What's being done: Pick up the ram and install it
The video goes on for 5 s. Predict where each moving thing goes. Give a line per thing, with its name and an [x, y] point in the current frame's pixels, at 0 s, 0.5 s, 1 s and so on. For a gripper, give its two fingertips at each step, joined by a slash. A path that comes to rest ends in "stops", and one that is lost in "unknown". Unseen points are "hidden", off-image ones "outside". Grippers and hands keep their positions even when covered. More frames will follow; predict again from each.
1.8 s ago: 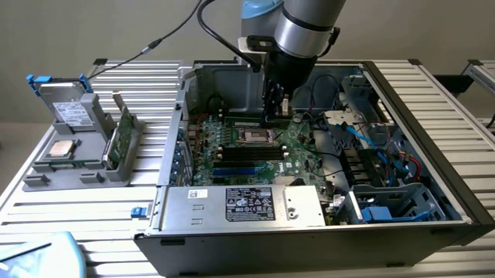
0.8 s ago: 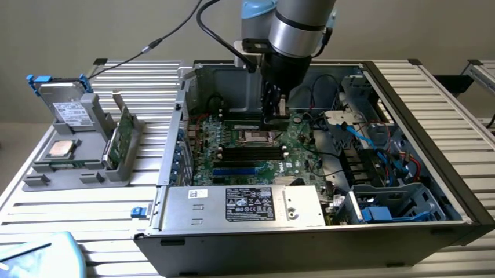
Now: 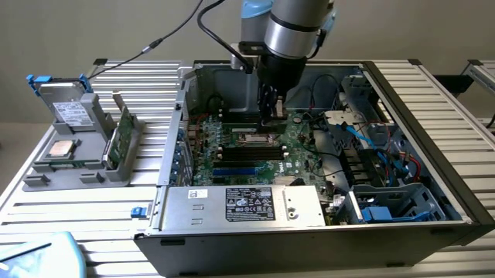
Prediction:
green RAM stick: [254, 128] [253, 131] [253, 133] [253, 135] [253, 138] [253, 141] [253, 143] [253, 145] [253, 146] stops
gripper: [261, 128]/[262, 130] [261, 131]/[261, 132] [260, 133]/[261, 134] [260, 135]/[261, 137] [260, 138]/[261, 139] [260, 140]/[261, 142] [260, 143]/[261, 144] [260, 144]/[260, 145] [260, 146]/[260, 147] stops

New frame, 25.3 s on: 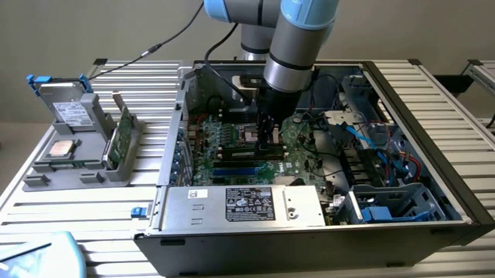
gripper: [258, 152]/[259, 153] [258, 152]/[259, 153] [258, 152]/[259, 153] [258, 151]/[258, 153] [257, 148]/[259, 157] [257, 145]/[260, 157] [255, 141]/[258, 153] [255, 138]/[257, 150] [255, 138]/[256, 144] stops

